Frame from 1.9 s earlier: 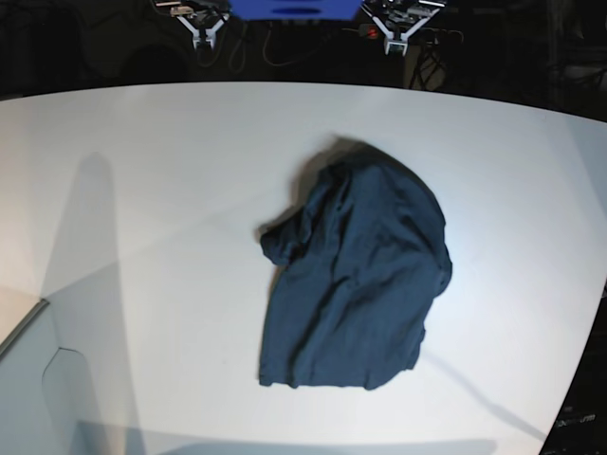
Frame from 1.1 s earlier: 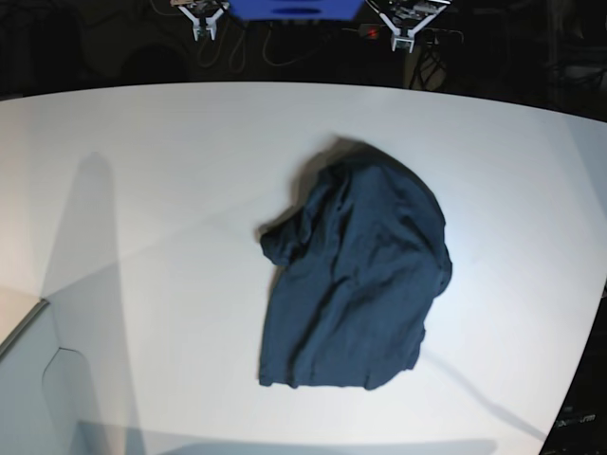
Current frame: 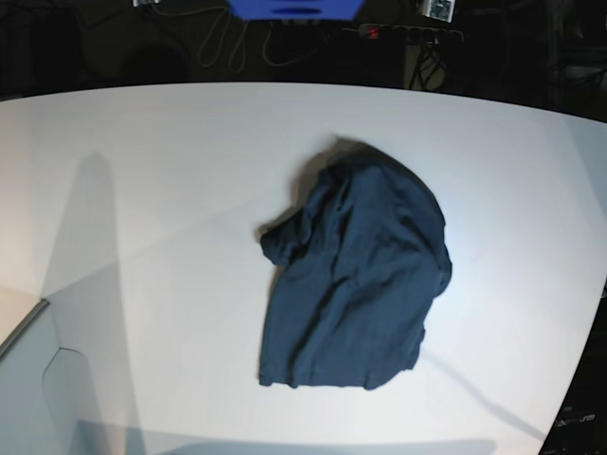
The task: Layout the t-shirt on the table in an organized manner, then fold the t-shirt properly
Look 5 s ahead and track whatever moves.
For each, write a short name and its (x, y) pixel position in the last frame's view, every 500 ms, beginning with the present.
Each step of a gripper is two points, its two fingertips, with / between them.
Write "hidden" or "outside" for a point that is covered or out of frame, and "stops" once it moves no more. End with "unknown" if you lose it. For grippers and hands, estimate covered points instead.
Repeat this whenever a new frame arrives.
dark blue t-shirt: (357, 273) (357, 273) (357, 273) (357, 273) (356, 274) (360, 275) (380, 273) (354, 267) (316, 260) (279, 253) (273, 253)
robot's left gripper: (420, 9)/(420, 9) (427, 88)/(426, 88) (451, 136)/(405, 124) (362, 177)/(319, 166) (369, 171)/(328, 162) (399, 192)/(398, 192) (472, 216)/(471, 216) (338, 266)/(336, 266) (218, 325)/(210, 322) (283, 348)/(231, 328) (528, 250)/(486, 259)
robot's right gripper: outside (129, 110)/(127, 110) (261, 179)/(249, 184) (263, 173)/(245, 180) (223, 164)/(206, 170) (203, 172)/(186, 177) (213, 189)/(195, 194) (204, 189)/(187, 194) (112, 181)/(96, 182) (148, 164)/(131, 165) (228, 164)/(196, 169)

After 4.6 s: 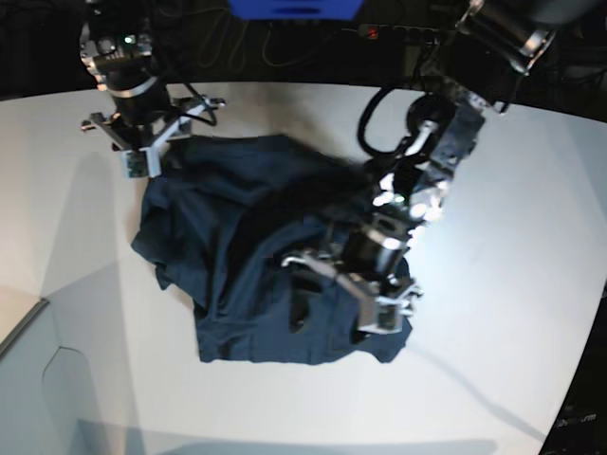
dark blue t-shirt: (271, 252) (273, 253) (275, 254) (225, 228) (225, 229) (225, 229) (232, 228) (285, 225) (336, 221) stops
robot's left gripper: (344, 339)/(292, 328) (554, 237)/(515, 251) (557, 226)/(519, 242) (547, 226)/(509, 242) (430, 242)/(388, 247) (393, 231)/(351, 228) (388, 250)/(386, 250) (487, 249)/(485, 249) (533, 220)/(531, 221) (539, 212)/(538, 213) (536, 210)/(535, 211)
robot's right gripper: (179, 164)/(159, 166) (228, 164)/(197, 168) (194, 159)/(190, 159) (64, 208)/(61, 208) (83, 200)/(71, 199) (85, 206)/(67, 204) (147, 170)/(128, 171) (213, 134)/(182, 140) (231, 143)/(201, 148) (239, 164)/(214, 169) (135, 197)/(134, 197)

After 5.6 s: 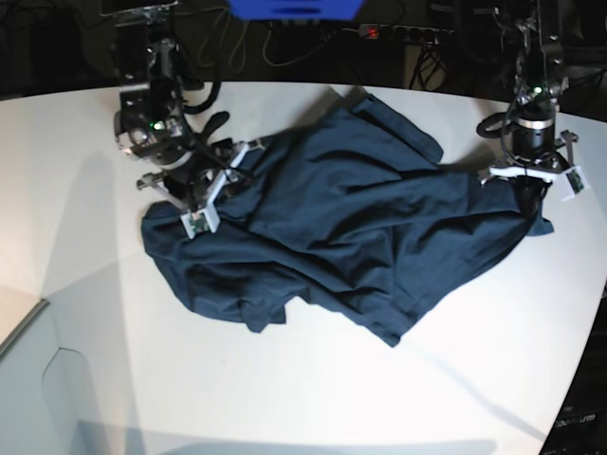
dark blue t-shirt: (340, 221) (340, 221) (334, 222) (321, 237) (327, 268) (322, 268) (318, 269) (314, 270) (307, 270) (296, 265) (296, 265)
robot's left gripper: (531, 210)/(529, 211) (531, 210)/(530, 211) (533, 215)/(531, 216) (534, 233)/(532, 233) (530, 241)/(528, 242) (530, 245)/(529, 246) (534, 243)/(532, 244) (533, 243)/(532, 244) (514, 254)/(512, 255) (513, 295)/(497, 306) (516, 198)/(496, 209)
robot's right gripper: (232, 191)/(214, 196) (235, 182)/(216, 187) (182, 192)/(179, 192) (97, 283)/(94, 282) (115, 293)/(110, 292) (149, 263)/(115, 264) (253, 190)/(221, 200) (231, 201)/(228, 202) (128, 257)/(125, 258) (135, 297)/(133, 297) (137, 306)/(134, 307)

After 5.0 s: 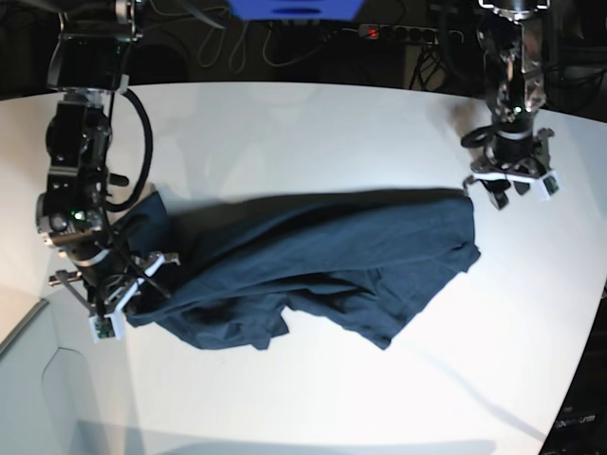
dark blue t-shirt: (296, 265) (296, 265) (296, 265) (295, 268) (294, 268) (293, 268) (293, 268) (293, 268) (296, 265) (299, 246) (295, 227)
robot's left gripper: (516, 198)/(496, 209) (478, 215)/(457, 226) (468, 227)/(467, 227) (477, 320)/(477, 320) (486, 324)/(459, 342) (474, 257)/(448, 274) (466, 259)/(440, 275) (454, 268)/(453, 268) (483, 277)/(482, 277) (530, 178)/(530, 179) (532, 163)/(531, 163)
robot's right gripper: (137, 306)/(134, 307) (146, 298)/(144, 299) (146, 293)/(143, 293) (144, 294)/(142, 294) (145, 294)/(143, 295) (147, 289)/(145, 290) (147, 278)/(145, 278) (147, 276)/(145, 276) (148, 269)/(145, 269) (154, 183)/(152, 183) (183, 130)/(181, 132)

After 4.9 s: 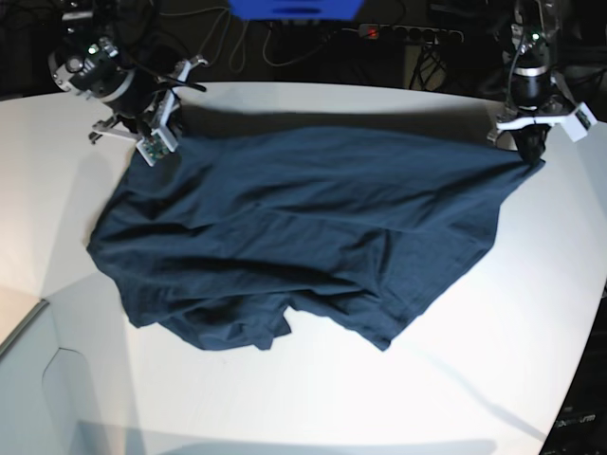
dark blue t-shirt: (296, 227) (293, 224) (291, 222) (291, 221) (291, 221) (293, 262) (287, 340) (288, 431) (302, 436) (313, 308) (298, 275)
robot's left gripper: (532, 159)/(531, 160) (531, 195)/(530, 195) (518, 185)/(517, 186) (519, 188)/(518, 189) (519, 187)/(519, 188) (518, 263)/(517, 264) outside outside outside (534, 245)/(533, 246) (543, 189)/(542, 190)
robot's right gripper: (183, 130)/(181, 132) (197, 108)/(194, 109) (156, 121)/(128, 133) (144, 145)/(119, 151) (136, 143)/(135, 143) (106, 245)/(105, 245) outside outside (104, 450)/(102, 450) (121, 240)/(120, 241) (86, 163)/(85, 164)

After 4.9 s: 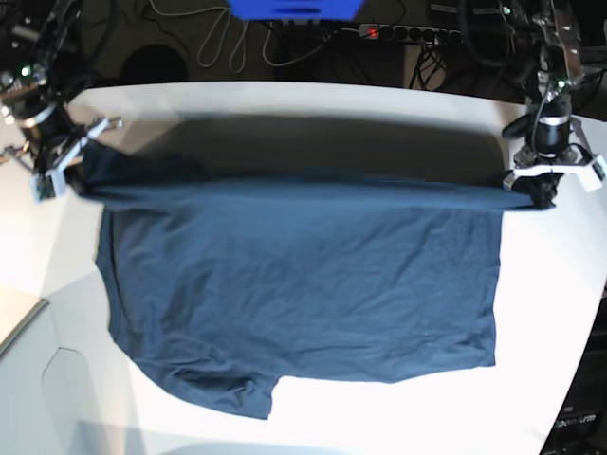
dark blue t-shirt: (299, 280) (297, 254) (299, 235) (297, 248) (295, 262) stops
robot's left gripper: (544, 200)/(543, 201) (538, 153)/(537, 154) (556, 140)/(556, 141) (552, 170)/(551, 170) (538, 219)/(537, 220) (533, 254)/(532, 254) (515, 254)/(514, 254) (519, 249)/(492, 262) (517, 188)/(491, 203) (536, 185)/(511, 201) (528, 184)/(503, 201)
robot's right gripper: (82, 186)/(81, 186) (94, 131)/(93, 132) (106, 108)/(105, 109) (102, 152)/(101, 152) (117, 210)/(116, 210) (127, 240)/(126, 240) (123, 242)/(122, 243) (110, 238)/(83, 240) (96, 195)/(69, 197) (105, 177)/(79, 178) (96, 171)/(70, 171)

